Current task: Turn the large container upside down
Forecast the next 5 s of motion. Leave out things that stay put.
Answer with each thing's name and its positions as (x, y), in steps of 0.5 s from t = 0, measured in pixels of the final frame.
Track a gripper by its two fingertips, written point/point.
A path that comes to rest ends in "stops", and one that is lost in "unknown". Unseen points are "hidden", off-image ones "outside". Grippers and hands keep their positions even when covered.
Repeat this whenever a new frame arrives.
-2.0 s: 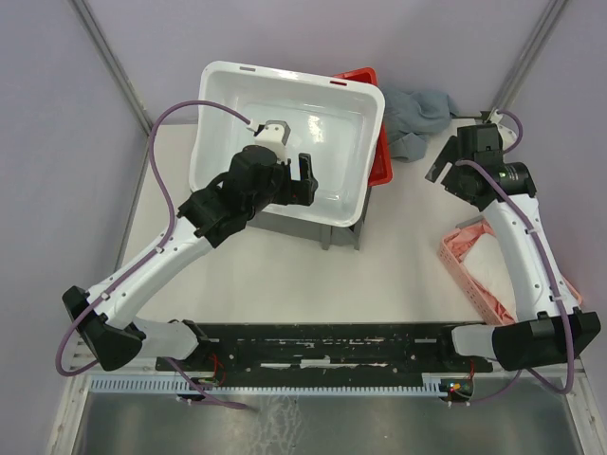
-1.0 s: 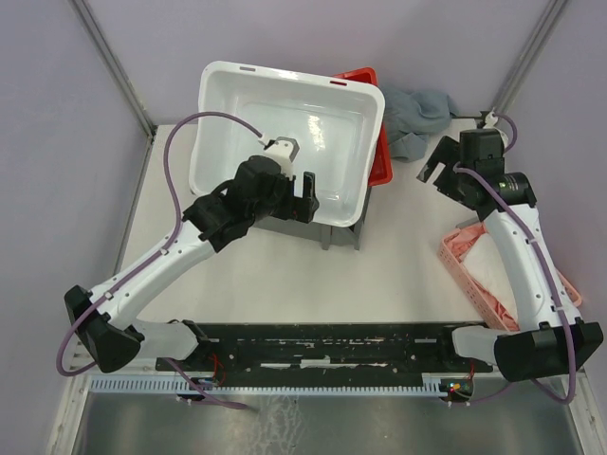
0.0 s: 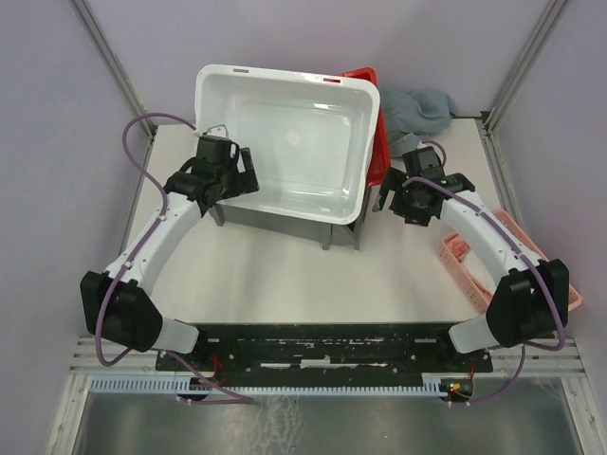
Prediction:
large white tub: (286, 144) (278, 142) (227, 131) (222, 133) (222, 133) (222, 134) (237, 144) (245, 149) (243, 154) (237, 164) (237, 164)
red bin: (315, 137) (309, 136) (265, 134) (261, 135) (261, 136) (261, 136) (261, 139) (262, 141) (262, 147) (260, 154) (260, 155)
gray crate: (289, 185) (286, 184) (244, 176) (240, 179) (240, 179) (240, 179) (237, 180) (236, 180) (236, 184) (236, 189) (236, 190)
dark gray tub: hidden hidden (258, 136) (254, 136) (254, 136) (254, 136) (254, 140) (254, 141) (252, 147) hidden hidden
robot's left gripper: (223, 191)/(254, 184) (215, 195)/(247, 187) (208, 192)/(241, 184) (226, 165)/(259, 160) (272, 154)/(304, 154) (290, 160)/(291, 160) (288, 177)/(289, 177) (286, 189)/(287, 190) (281, 200)/(282, 200) (279, 210)/(280, 210) (279, 210)/(280, 211)
robot's right gripper: (374, 209)/(403, 221) (342, 226)/(371, 233) (294, 227)/(322, 228) (316, 199)/(347, 193) (344, 166)/(375, 171) (351, 161)/(382, 168) (356, 99)/(390, 101) (289, 110)/(323, 95) (285, 138)/(315, 122) (292, 135)/(305, 128) (277, 144)/(312, 125)

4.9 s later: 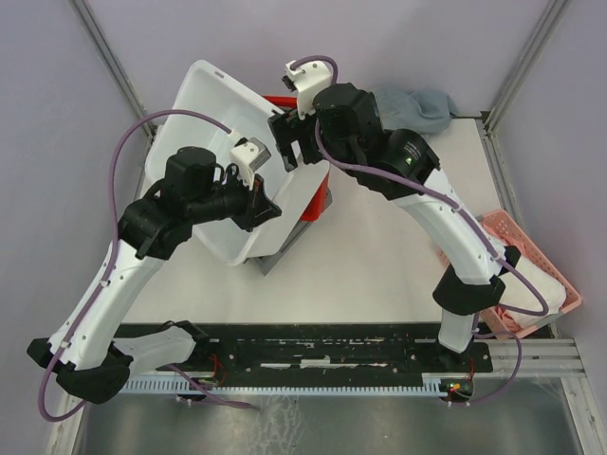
large white tub: (237, 164) (239, 164) (242, 166) (236, 166) (236, 158) (259, 134) (324, 104) (409, 110) (450, 128) (419, 146) (389, 152)
robot's left gripper: (279, 210)/(280, 210) (280, 214)/(281, 214) (280, 215)/(280, 216) (280, 216)/(281, 217) (278, 217)/(279, 218) (256, 174)/(281, 197) (252, 137)/(280, 163) (281, 120)/(307, 141) (312, 127)/(337, 133) (313, 118)/(340, 122) (282, 143)/(308, 144)
robot's right gripper: (278, 145)/(313, 125) (285, 110)/(315, 107) (261, 119)/(277, 121) (263, 121)/(277, 123) (274, 124)/(274, 124) (292, 115)/(292, 115) (372, 86)/(372, 86) (478, 84)/(478, 84) (439, 118)/(439, 118) (411, 132)/(411, 132) (364, 149)/(364, 149)

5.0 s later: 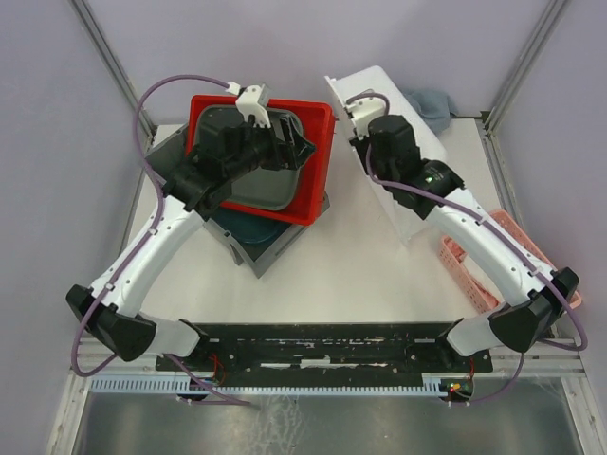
large white tub: (391, 152) (373, 154) (315, 167) (334, 160) (336, 172) (334, 185) (330, 200) stops
red bin: (260, 157) (255, 161) (205, 190) (193, 197) stops
gray crate: (235, 191) (233, 192) (179, 207) (166, 210) stops
dark gray tub: (248, 157) (242, 159) (191, 182) (178, 188) stops
teal tub: (237, 192) (234, 193) (178, 209) (165, 212) stops
robot's left gripper: (288, 144)/(314, 146) (252, 142)/(277, 137) (232, 141)/(258, 134) (240, 127)/(266, 121) (252, 124)/(276, 118) (252, 107)/(276, 101) (290, 128)/(316, 126) (272, 131)/(300, 129) (274, 137)/(302, 135) (277, 146)/(304, 144) (277, 144)/(305, 142)
robot's right gripper: (369, 145)/(369, 145) (349, 161)/(349, 161) (291, 201)/(291, 201) (329, 179)/(329, 179) (323, 193)/(323, 193) (298, 238)/(319, 212) (353, 183)/(387, 175) (371, 183)/(394, 183) (386, 171)/(407, 174) (392, 189)/(414, 189) (382, 177)/(405, 177)

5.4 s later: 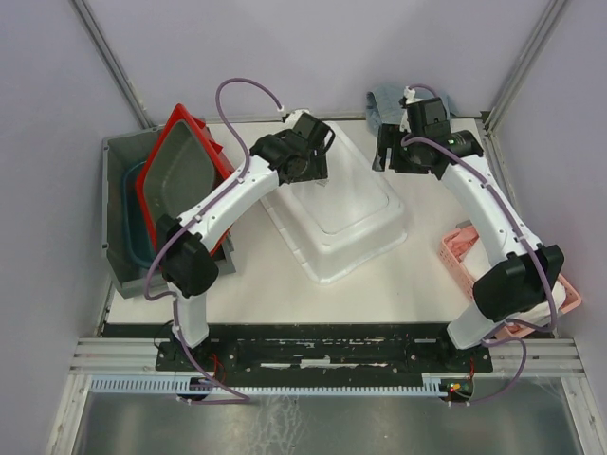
large white tub: (330, 201) (330, 201) (363, 189) (396, 178) (399, 178) (398, 177) (405, 174) (415, 172) (428, 172) stops
blue cloth: (409, 120) (409, 120) (410, 115) (413, 109) (414, 109) (414, 110) (416, 110) (420, 108) (426, 106) stops
robot's left gripper: (289, 176)/(316, 172) (281, 191)/(308, 178) (308, 188)/(335, 175) (349, 176)/(374, 167) (336, 139)/(361, 132) (237, 85)/(270, 73) (207, 160)/(243, 147) (213, 162)/(248, 150) (213, 153)/(249, 142) (208, 154)/(244, 143) (203, 156)/(239, 145)
robot's right gripper: (375, 166)/(403, 168) (393, 165)/(423, 169) (398, 168)/(428, 173) (397, 169)/(427, 173) (396, 169)/(425, 174) (320, 162)/(329, 161) (323, 160)/(332, 159) (352, 149)/(364, 150) (356, 138)/(375, 141) (384, 136)/(403, 140) (343, 155)/(366, 154)

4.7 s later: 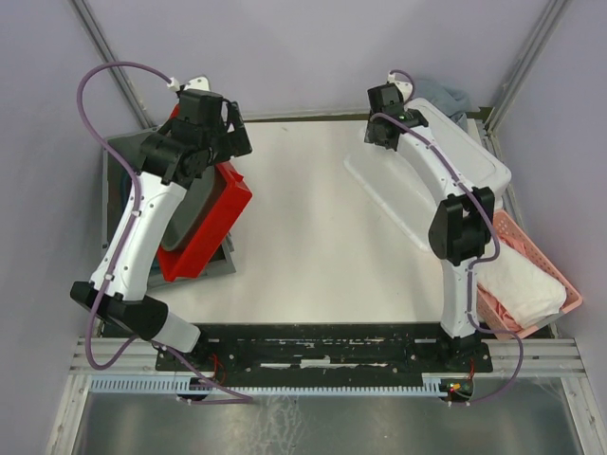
red bin: (193, 194) (193, 194) (193, 194) (196, 193) (197, 192) (213, 178) (246, 159) (272, 163) (288, 168) (297, 171) (297, 171)
gray crate: (166, 210) (166, 210) (166, 210) (168, 210) (168, 210) (177, 205) (191, 193) (195, 189) stops
dark gray tub: (180, 185) (180, 185) (180, 185) (185, 186) (187, 185) (201, 171) (240, 152) (271, 154) (294, 161) (306, 165) (306, 165)
teal tub: (165, 212) (165, 212) (165, 212) (166, 212) (166, 212) (177, 206) (195, 193) (201, 188) stops
robot's left gripper: (206, 153)/(243, 143) (198, 158)/(234, 147) (198, 162)/(223, 153) (226, 165)/(237, 160) (226, 163)/(235, 160) (242, 156)/(251, 155) (301, 153)/(310, 155) (326, 188)/(334, 191) (336, 158)/(365, 167) (242, 147)/(273, 141) (226, 169)/(253, 157)
robot's right gripper: (375, 139)/(396, 142) (349, 160)/(373, 157) (371, 157)/(396, 156) (365, 160)/(390, 159) (364, 160)/(389, 160) (366, 143)/(393, 143) (398, 111)/(427, 117) (421, 140)/(452, 147) (417, 159)/(448, 165) (345, 177)/(375, 177) (266, 197)/(291, 187)

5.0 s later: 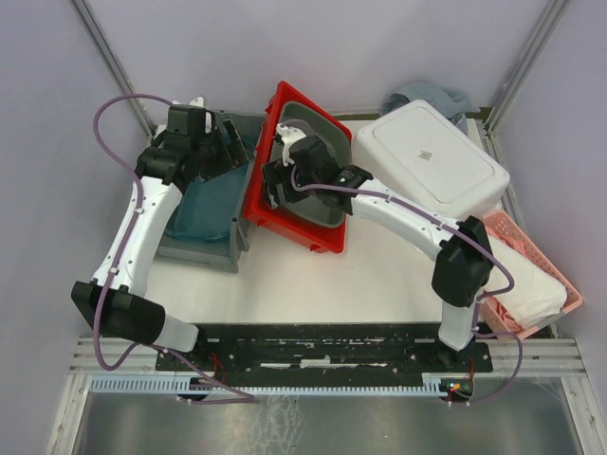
dark gray tub: (306, 165) (309, 160) (361, 161) (364, 199) (370, 234) (371, 236) (361, 222) (371, 222) (377, 221) (379, 231) (381, 244)
robot's left gripper: (226, 169)/(253, 157) (228, 167)/(255, 155) (235, 161)/(260, 150) (248, 161)/(275, 152) (251, 165)/(278, 158) (259, 170)/(286, 164) (261, 171)/(288, 165) (266, 172)/(293, 167) (263, 170)/(291, 165) (244, 153)/(275, 146) (235, 157)/(266, 149)
robot's right gripper: (265, 197)/(291, 187) (274, 182)/(274, 182) (347, 149)/(347, 149) (358, 196)/(358, 196) (368, 228)/(368, 228) (369, 224)/(369, 224) (373, 219)/(373, 219) (392, 249)/(392, 250) (409, 275)/(424, 296) (421, 227)/(452, 246) (383, 175)/(388, 176)

